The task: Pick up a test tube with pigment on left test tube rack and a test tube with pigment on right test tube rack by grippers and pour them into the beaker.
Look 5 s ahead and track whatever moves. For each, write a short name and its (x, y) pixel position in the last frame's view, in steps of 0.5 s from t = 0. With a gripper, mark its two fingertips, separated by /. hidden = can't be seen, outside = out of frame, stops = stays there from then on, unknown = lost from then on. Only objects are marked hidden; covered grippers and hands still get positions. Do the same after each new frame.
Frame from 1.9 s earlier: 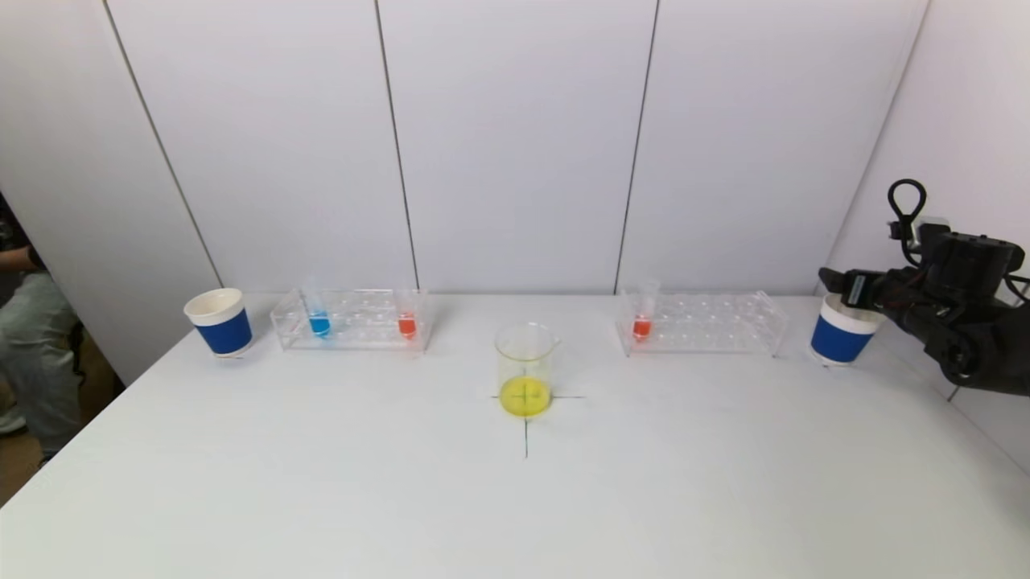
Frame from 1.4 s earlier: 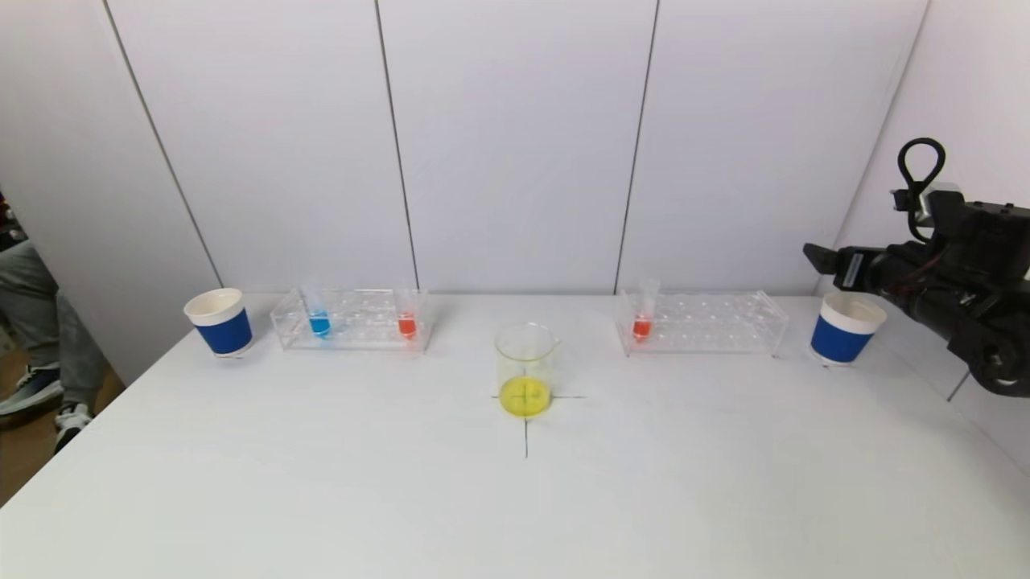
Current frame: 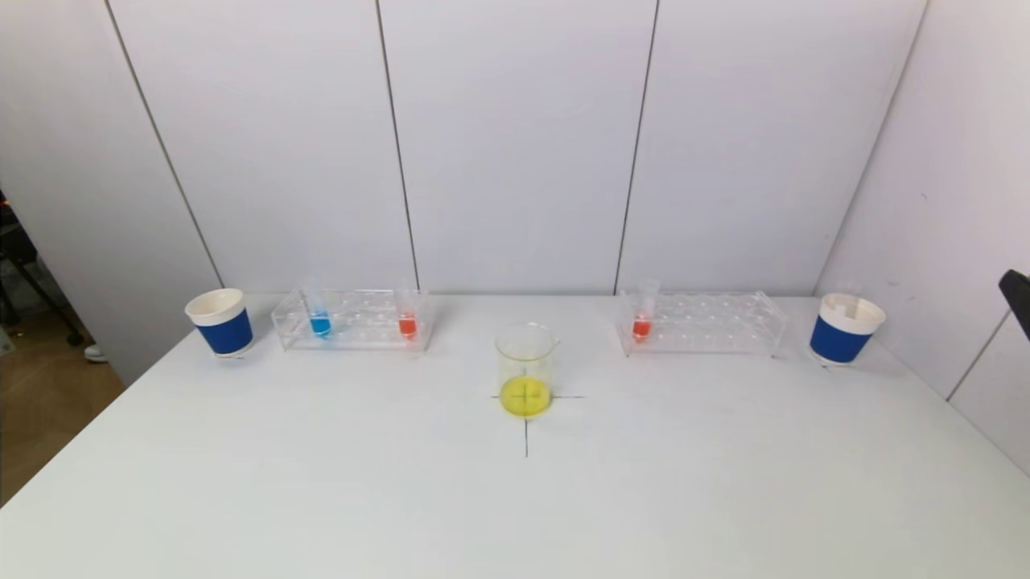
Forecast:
robot's left gripper: outside outside outside outside outside outside outside outside outside (54, 208)/(173, 210) (213, 218)/(304, 220)

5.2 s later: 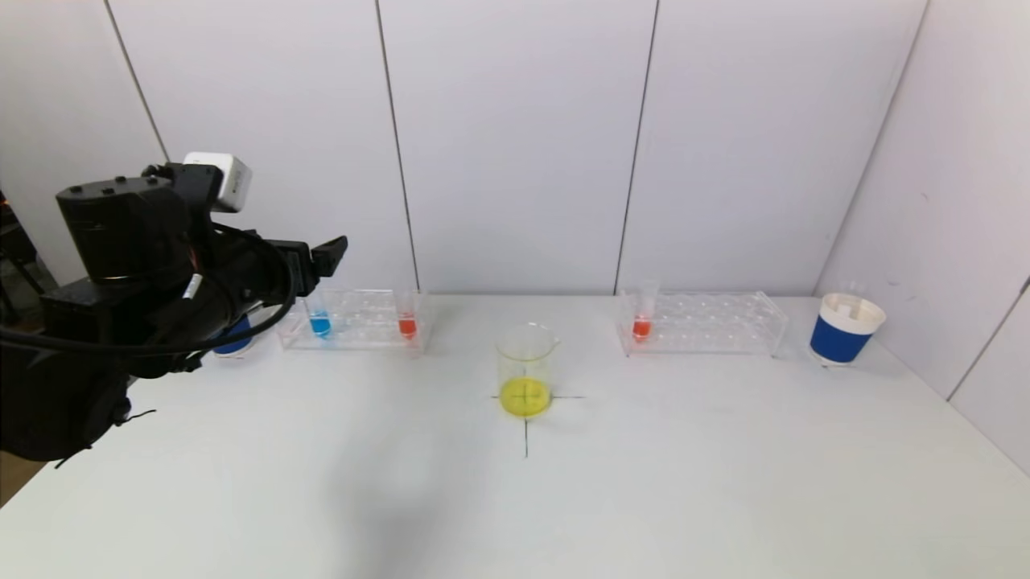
robot's left gripper: (248, 227)/(331, 230) (306, 254)/(378, 258) (333, 276)/(401, 279) (349, 289)/(414, 291) (356, 296)/(418, 298) (358, 297)/(420, 298) (358, 294)/(419, 294) (361, 290)/(421, 290) stops

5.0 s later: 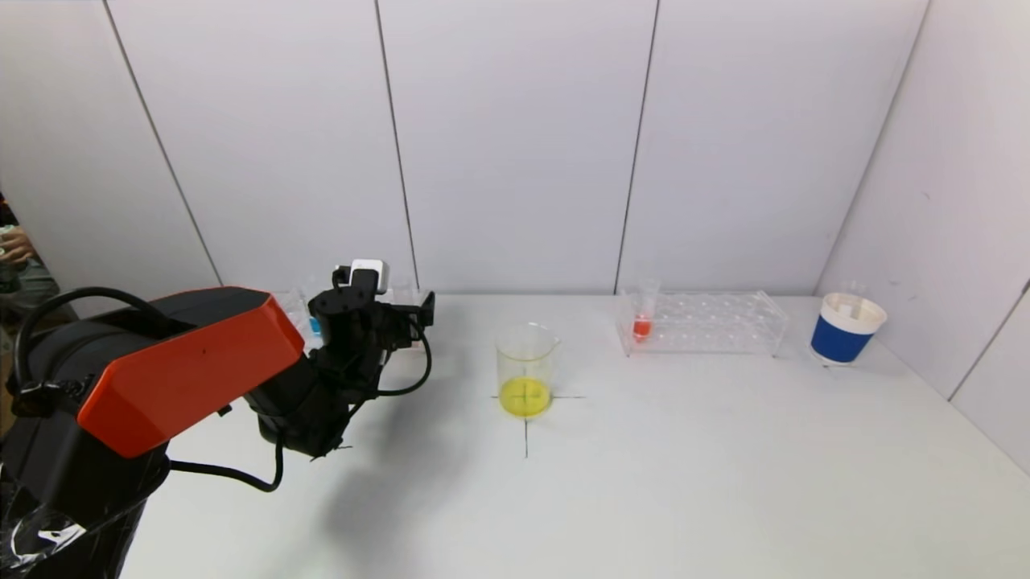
test tube with red pigment: (406, 310) (406, 310) (406, 310) (406, 310) (406, 310) (406, 310) (406, 310) (406, 308) (405, 301) (403, 288) (401, 275)
robot's left gripper: (366, 288)/(426, 288) (368, 288)/(427, 289) (372, 288)/(431, 289) (373, 287)/(432, 288) (373, 286)/(432, 287) (373, 286)/(432, 287) (383, 286)/(422, 287) (396, 286)/(409, 286) (396, 284)/(410, 284) (395, 279)/(409, 279) (393, 256)/(407, 257)

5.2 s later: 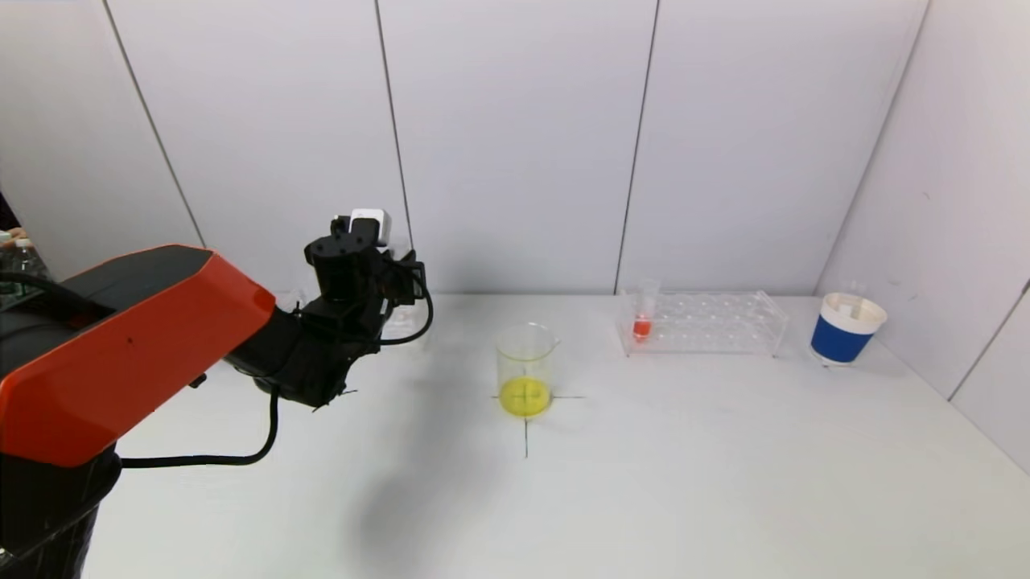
test tube with red pigment: (401, 270) (412, 241) (442, 203) (483, 204) (503, 213) (500, 217) (496, 220) (490, 222) (491, 231) (489, 237) (488, 244)
robot's left gripper: (392, 247)/(406, 247) (395, 216)/(410, 217) (432, 169)/(447, 171) (481, 169)/(496, 174) (515, 182)/(528, 192) (529, 197)/(538, 211) (512, 194)/(519, 210) (504, 196)/(512, 212) (503, 208)/(509, 224) (500, 214)/(505, 231) (499, 220)/(504, 237)

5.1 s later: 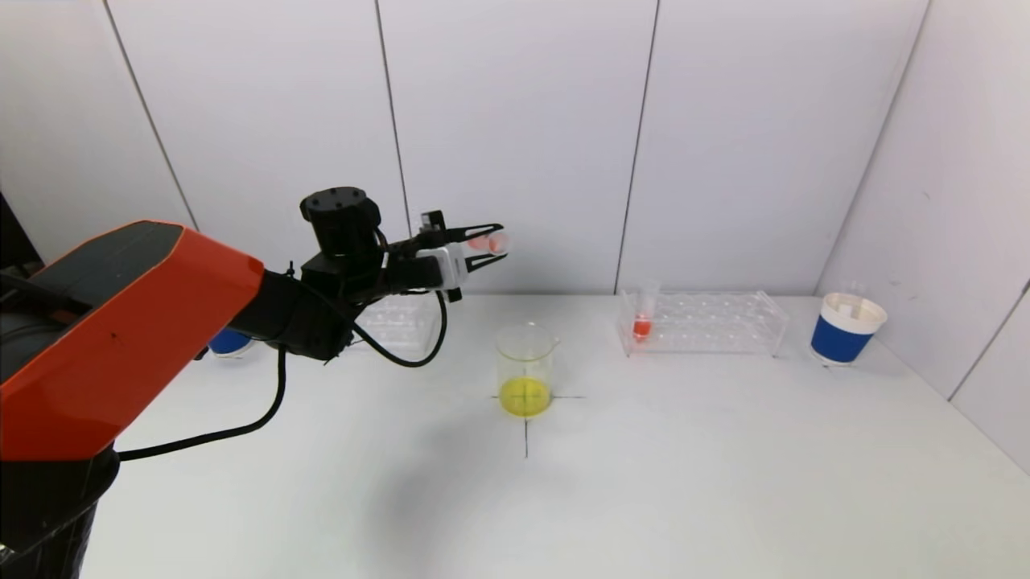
test tube with red pigment: (488, 244) (496, 253) (494, 253) (492, 255) (493, 262) (499, 274) (499, 277) (500, 278) (500, 275) (500, 269) (502, 263)
robot's left gripper: (500, 221)/(504, 238) (507, 233)/(510, 249) (506, 235)/(508, 252) (502, 239)/(503, 255) (509, 249)/(509, 265) (514, 262)/(513, 278) (514, 267)/(513, 282) (514, 267)/(513, 282) (514, 265)/(513, 279) (514, 261)/(512, 275) (517, 252)/(515, 265)

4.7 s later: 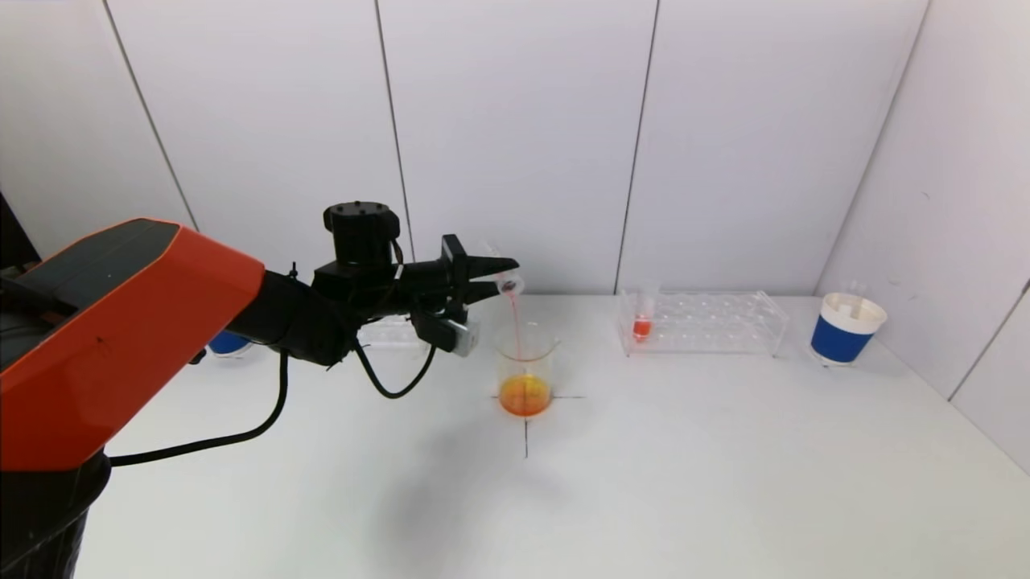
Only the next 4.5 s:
test tube with red pigment: (500, 267) (503, 260) (507, 251) (506, 248) (487, 226) hidden hidden hidden hidden hidden
robot's left gripper: (515, 258)/(512, 272) (519, 251)/(516, 264) (520, 241)/(517, 253) (521, 240)/(518, 252) (508, 215)/(509, 231) (440, 149)/(451, 164) (335, 120)/(354, 129) (209, 89)/(232, 93) (104, 102)/(129, 102) (79, 151)/(102, 149)

